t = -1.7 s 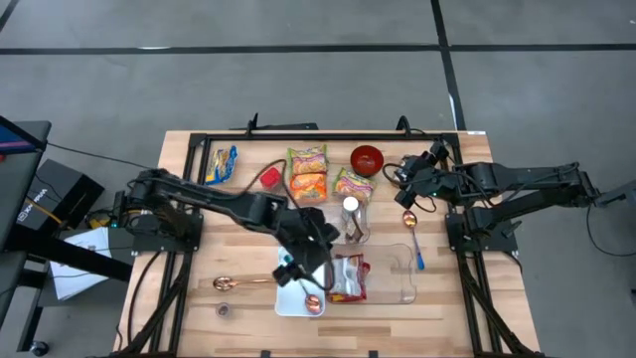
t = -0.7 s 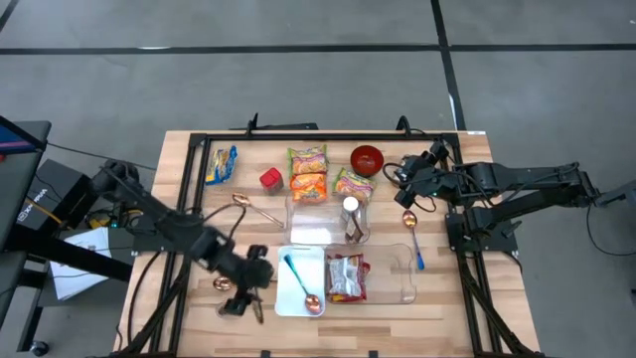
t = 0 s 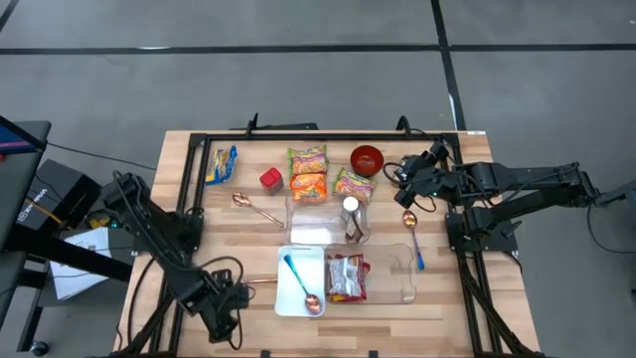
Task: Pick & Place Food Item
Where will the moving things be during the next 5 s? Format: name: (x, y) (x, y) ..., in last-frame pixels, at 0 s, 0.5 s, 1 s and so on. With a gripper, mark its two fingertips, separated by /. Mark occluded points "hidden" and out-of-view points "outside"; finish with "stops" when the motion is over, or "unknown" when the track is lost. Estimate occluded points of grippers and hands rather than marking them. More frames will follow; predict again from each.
small glass spice jar: hidden hidden hidden hidden hidden (269, 244) (295, 236) (309, 218) (311, 210) stops
robot's left gripper: (232, 302)/(231, 322) (226, 302)/(226, 322) (222, 302)/(223, 321) (223, 303)/(224, 319) (228, 301)/(229, 314) (266, 253)/(266, 269) (304, 226)/(304, 242) (303, 208)/(302, 225) (311, 199)/(309, 215) (313, 205)/(310, 221) (312, 198)/(311, 214)
robot's right gripper: (395, 171)/(404, 158) (394, 172)/(404, 159) (394, 173)/(404, 160) (394, 173)/(403, 160) (393, 172)/(402, 159) (380, 175)/(387, 160) (356, 196)/(358, 180) (352, 219)/(352, 205) (333, 203)/(336, 183) (327, 209)/(331, 182) (327, 211)/(330, 184)

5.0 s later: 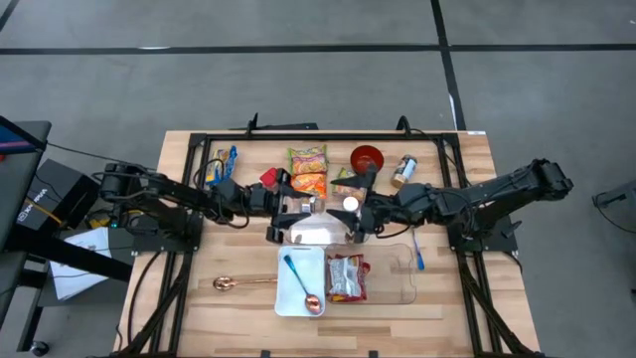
robot's right gripper: (327, 210)/(331, 183) (326, 211)/(330, 184) (325, 210)/(328, 183) (324, 211)/(326, 182) (331, 215)/(333, 187) (324, 218)/(325, 190) (321, 219)/(321, 191) (321, 220)/(321, 194) (315, 221)/(314, 196) stops

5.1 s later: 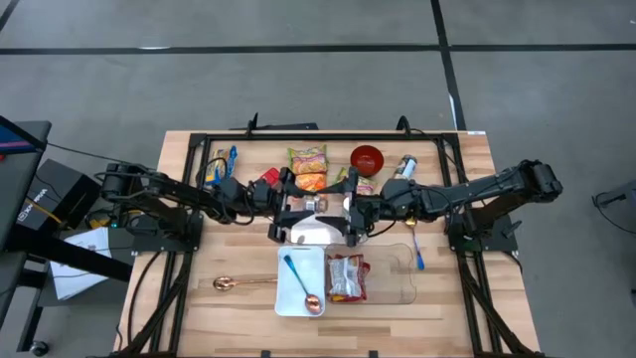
robot's left gripper: (316, 195)/(314, 211) (317, 193)/(315, 209) (318, 195)/(316, 209) (318, 194)/(316, 210) (319, 189)/(318, 210) (314, 181)/(318, 205) (285, 184)/(289, 206) (271, 181)/(276, 201) (263, 184)/(268, 203) stops
robot's right gripper: (316, 217)/(316, 193) (317, 215)/(318, 191) (318, 214)/(320, 191) (319, 210)/(320, 196) (319, 209)/(320, 197) (330, 205)/(331, 192) (336, 201)/(335, 188) (323, 216)/(318, 205) (326, 226)/(320, 216) stops

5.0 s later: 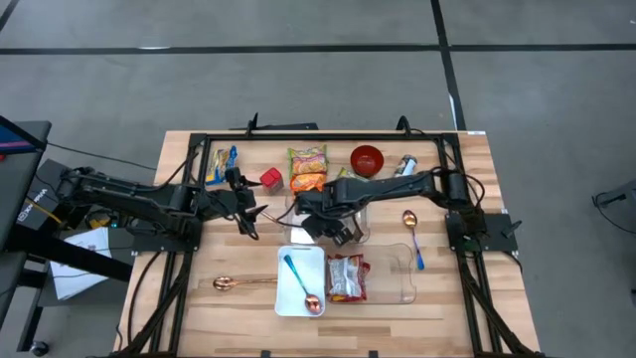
robot's left gripper: (262, 184)/(267, 204) (263, 184)/(267, 204) (263, 184)/(267, 204) (263, 184)/(268, 204) (263, 184)/(268, 204) (263, 184)/(268, 203) (263, 184)/(268, 203) (263, 184)/(268, 203) (269, 181)/(274, 201) (270, 172)/(277, 192) (269, 178)/(277, 196)
robot's right gripper: (324, 229)/(317, 220) (326, 228)/(320, 219) (326, 228)/(320, 219) (326, 229)/(320, 220) (329, 227)/(323, 218) (334, 226)/(327, 216) (335, 222)/(327, 210) (335, 217)/(327, 204) (346, 215)/(339, 200) (358, 182)/(359, 165) (400, 178)/(408, 168)

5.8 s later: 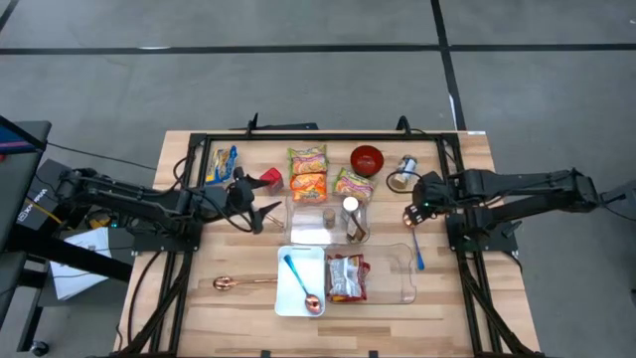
iridescent spoon with blue handle: (413, 237) (413, 237) (413, 237) (414, 236) (416, 230) (418, 225) (419, 214) (399, 198) (377, 184) (350, 193) (335, 196)
robot's left gripper: (274, 182)/(281, 201) (270, 170)/(279, 187) (270, 170)/(279, 188) (270, 170)/(279, 188) (270, 170)/(279, 188) (270, 170)/(279, 188) (270, 170)/(279, 188) (284, 175)/(290, 194) (308, 179)/(312, 200) (320, 187)/(323, 210) (320, 192)/(323, 214)
robot's right gripper: (418, 208)/(427, 203) (415, 219)/(425, 214) (411, 231)/(420, 226) (410, 234)/(416, 231) (413, 232)/(414, 231) (414, 225)/(414, 225) (416, 209)/(416, 209) (404, 180)/(404, 180) (377, 182)/(377, 182) (354, 188)/(354, 188) (337, 192)/(337, 192)

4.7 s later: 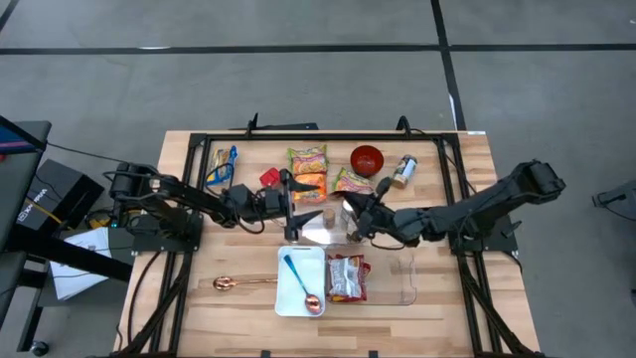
iridescent spoon with blue handle: (340, 197) (332, 195) (329, 198) (327, 198) (323, 197) (323, 197) (325, 197) (325, 196) (323, 196) (310, 202) (302, 208)
robot's left gripper: (320, 189)/(323, 212) (320, 192)/(323, 214) (320, 188)/(323, 208) (321, 193)/(322, 208) (321, 195)/(323, 207) (322, 196)/(323, 204) (322, 198)/(323, 203) (323, 200)/(323, 200) (323, 199)/(323, 199) (304, 201)/(304, 201) (297, 228)/(297, 228)
robot's right gripper: (343, 192)/(343, 192) (337, 190)/(337, 190) (334, 194)/(334, 194) (330, 197)/(330, 197) (321, 196)/(321, 196) (327, 192)/(328, 192) (329, 191)/(329, 191) (329, 195)/(331, 191) (331, 202)/(336, 191) (351, 190)/(359, 177) (361, 180)/(371, 168)

